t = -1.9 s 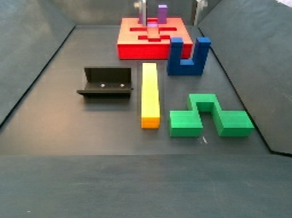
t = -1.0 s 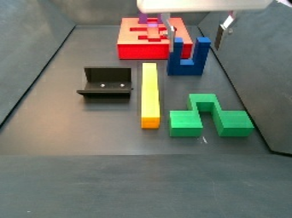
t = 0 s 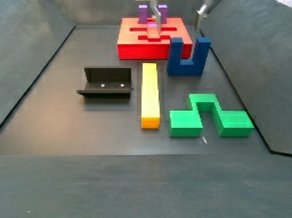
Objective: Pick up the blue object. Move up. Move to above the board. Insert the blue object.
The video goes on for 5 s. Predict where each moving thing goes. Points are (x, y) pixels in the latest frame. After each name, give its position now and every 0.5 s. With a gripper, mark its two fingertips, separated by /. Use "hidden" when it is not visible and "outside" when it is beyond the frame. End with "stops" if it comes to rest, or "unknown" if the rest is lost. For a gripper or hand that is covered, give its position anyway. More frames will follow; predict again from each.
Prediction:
blue U-shaped block: (188, 57) (188, 57) (188, 57) (188, 57) (187, 56) (186, 56) (187, 56) (187, 56) (189, 39) hidden hidden
gripper: (159, 30)/(193, 30) (151, 36)/(183, 36) (155, 46)/(186, 45) (156, 54)/(186, 53) (162, 53)/(180, 53) (163, 52)/(176, 52) (164, 52)/(177, 52) (165, 53)/(178, 52) (166, 36)/(180, 36) outside outside

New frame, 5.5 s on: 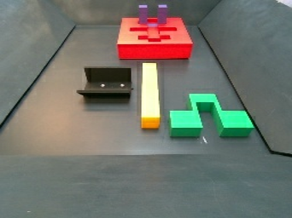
blue U-shaped block: hidden hidden (152, 2) (153, 7) (152, 14) (152, 19) (155, 20) (157, 23) (157, 27) (156, 30) (155, 33)
gripper: outside outside outside outside (133, 5)/(145, 7) (133, 14)/(145, 16) (136, 14)/(148, 16) (138, 16)/(150, 17) (138, 23)/(150, 24) (138, 27)/(149, 28) (137, 30)/(148, 31)

